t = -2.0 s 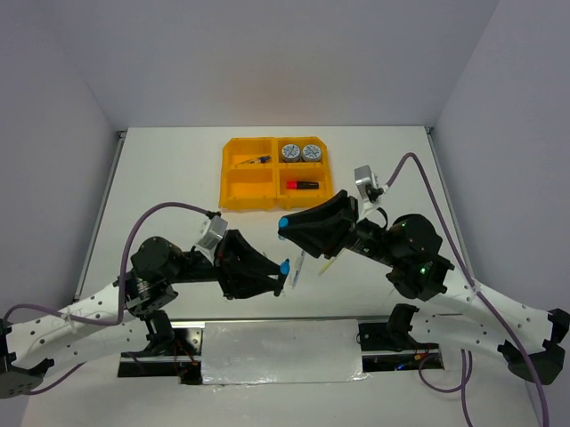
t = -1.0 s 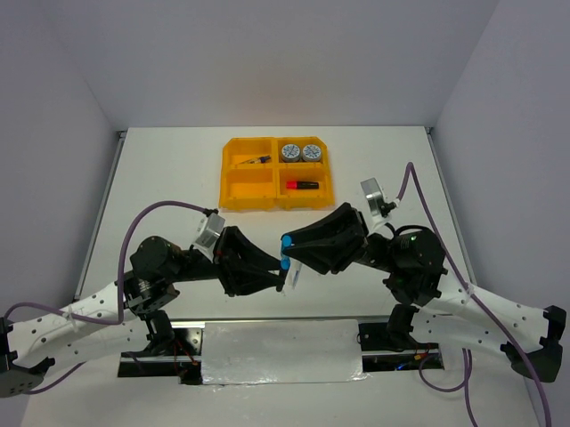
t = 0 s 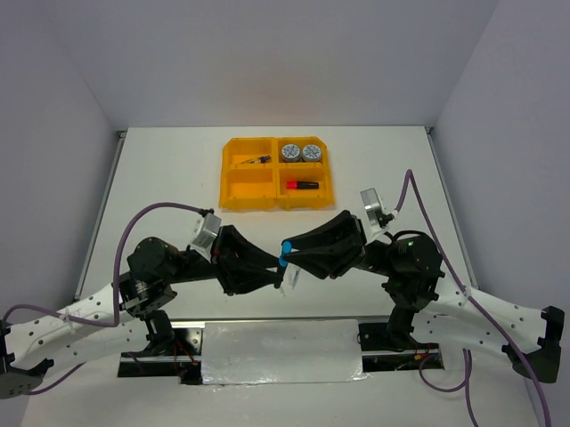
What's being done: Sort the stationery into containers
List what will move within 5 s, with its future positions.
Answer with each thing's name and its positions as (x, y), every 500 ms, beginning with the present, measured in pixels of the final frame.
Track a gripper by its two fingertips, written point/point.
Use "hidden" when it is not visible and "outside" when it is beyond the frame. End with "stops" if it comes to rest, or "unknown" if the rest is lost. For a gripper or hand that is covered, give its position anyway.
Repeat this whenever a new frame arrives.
black highlighter with blue tip: (281, 270) (281, 270) (280, 255) (275, 238) (274, 231) (272, 235) (278, 239) (285, 268) stops
blue highlighter cap: (285, 252) (284, 254) (284, 239) (279, 221) (278, 214) (276, 218) (281, 221) (288, 252) stops
robot's left gripper: (283, 263)/(282, 276) (283, 264)/(283, 277) (282, 252)/(283, 265) (271, 227)/(278, 235) (272, 226)/(280, 234) (271, 225)/(279, 233) (279, 245)/(288, 271) (288, 265)/(289, 282) (294, 271)/(295, 277) (289, 266)/(289, 272) (292, 273)/(293, 278)
robot's right gripper: (284, 253)/(283, 242) (281, 258)/(280, 246) (277, 271)/(275, 246) (276, 233)/(288, 220) (271, 224)/(283, 216) (268, 221)/(272, 218) (274, 234)/(276, 228) (282, 263)/(280, 256) (281, 261)/(279, 255) (290, 271)/(285, 233) (282, 254)/(280, 224)

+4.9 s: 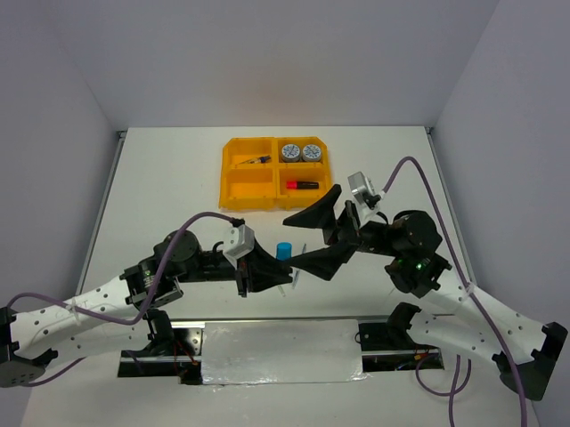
black highlighter with blue tip: (283, 266) (284, 262) (285, 259) (285, 258) (285, 258) (287, 259) (287, 258) (281, 264) (272, 258) (266, 252) (260, 248)
blue highlighter cap: (284, 252) (285, 248) (287, 244) (287, 244) (288, 244) (288, 244) (289, 244) (283, 250) (276, 245) (270, 239) (265, 234)
robot's left gripper: (292, 272)/(292, 278) (293, 272)/(293, 278) (292, 266)/(293, 272) (293, 265)/(294, 271) (294, 268)/(295, 273) (294, 268)/(295, 274) (294, 268)/(295, 273) (285, 274)/(286, 279) (273, 266)/(275, 271) (268, 264)/(269, 268) (263, 263)/(263, 267)
robot's right gripper: (286, 257)/(283, 222) (281, 244)/(279, 233) (278, 253)/(277, 247) (286, 268)/(280, 236) (286, 248)/(285, 221) (282, 246)/(281, 226) (282, 241)/(282, 236) (276, 254)/(275, 249) (268, 248)/(268, 244) (263, 243)/(263, 239) (255, 240)/(255, 235)

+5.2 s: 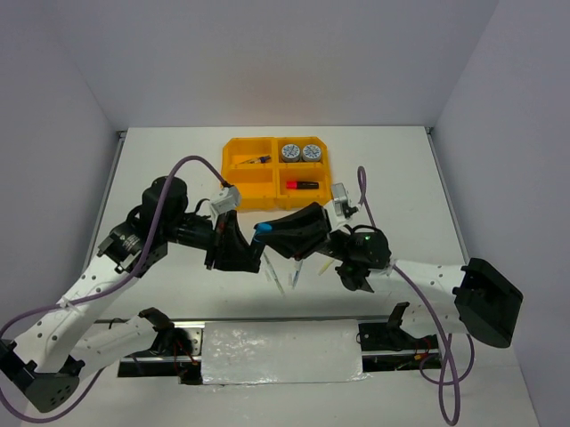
black highlighter with blue tip: (257, 247) (247, 248) (250, 251) (254, 240) (254, 237) (256, 243) (272, 227) (293, 202) (312, 179) (307, 167) (303, 165)
robot's left gripper: (260, 260)/(259, 264) (249, 258)/(250, 263) (251, 259)/(251, 265) (257, 237)/(257, 243) (260, 243)/(260, 249) (261, 247)/(261, 253) (268, 256)/(268, 262) (270, 239)/(270, 270) (185, 220)/(219, 222) (178, 231)/(212, 234) (177, 230)/(211, 233)
robot's right gripper: (252, 239)/(251, 233) (241, 242)/(241, 237) (255, 252)/(255, 246) (251, 292)/(250, 272) (260, 261)/(264, 241) (257, 261)/(260, 240) (257, 243)/(259, 229) (256, 240)/(257, 233) (316, 160)/(320, 162) (313, 148)/(317, 151) (311, 154)/(314, 158)

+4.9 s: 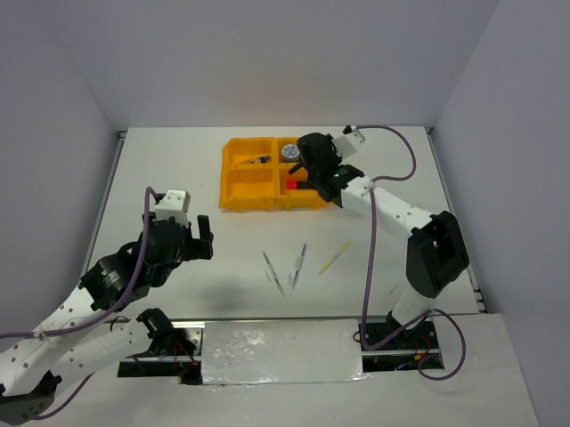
black highlighter with blue tip: (303, 164) (305, 169) (306, 172) (305, 182) (302, 189) stops
thin yellow pen: (334, 258) (334, 258) (334, 258) (334, 258) (334, 258) (334, 258) (334, 258) (335, 256) (337, 251) (340, 246) (346, 245)
robot's left gripper: (177, 231)/(211, 234) (180, 232)/(214, 235) (182, 232)/(215, 236) (184, 232)/(218, 238) (185, 233)/(218, 238) (185, 233)/(219, 238) (185, 233)/(219, 238) (186, 233)/(219, 239) (187, 233)/(220, 239) (217, 236)/(248, 238) (255, 265)/(274, 262)
robot's right gripper: (311, 152)/(314, 155) (313, 158)/(316, 162) (316, 161)/(318, 165) (311, 166)/(314, 170) (301, 156)/(321, 174) (334, 213)/(358, 228) (337, 254)/(352, 262) (325, 258)/(337, 265) (332, 259)/(332, 259) (334, 247)/(334, 247) (346, 251)/(346, 251)

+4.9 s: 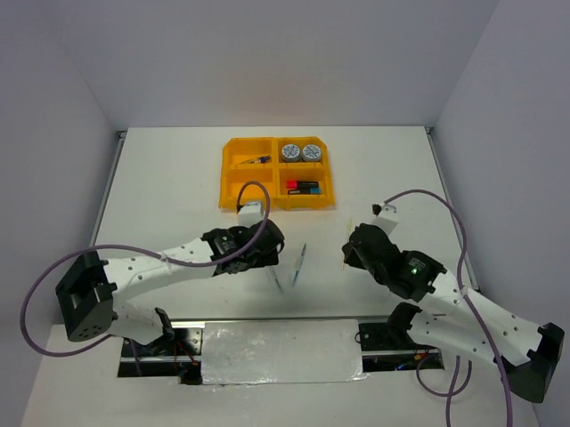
thin yellow pen: (346, 244) (345, 249) (344, 254) (341, 256) (338, 257) (329, 261) (302, 275) (286, 280) (278, 280) stops
clear pen cap: (267, 275) hidden hidden hidden hidden hidden (254, 253) (262, 243) (266, 237) stops
robot's left gripper: (251, 256)/(272, 254) (256, 274)/(269, 270) (254, 273)/(265, 269) (256, 274)/(267, 270) (256, 275)/(263, 272) (256, 275)/(259, 275) (251, 252)/(253, 251) (257, 228)/(259, 229) (264, 228)/(265, 229) stops
robot's right gripper: (346, 248)/(346, 248) (347, 256)/(347, 256) (344, 259)/(344, 259) (339, 260)/(339, 260) (338, 261)/(338, 261) (329, 263)/(329, 263) (304, 280)/(304, 280) (285, 292)/(285, 292) (278, 285)/(278, 285) stops

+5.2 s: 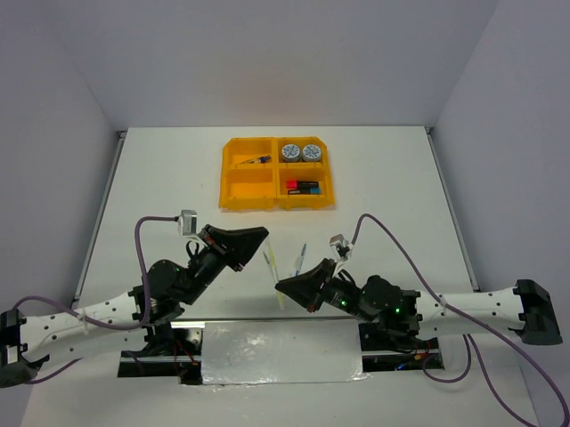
thin yellow pen: (275, 276) (273, 276) (275, 272) (273, 271) (270, 270) (270, 270) (270, 270) (270, 269) (269, 268) (271, 264) (275, 258)
robot's right gripper: (276, 283)/(276, 283) (274, 283)/(274, 283) (277, 278)/(277, 278) (273, 279)/(273, 279) (271, 277)/(271, 277) (271, 278)/(271, 278) (271, 277)/(271, 277) (271, 277)/(271, 277) (270, 276)/(270, 276) (272, 270)/(272, 270) (274, 262)/(274, 262)

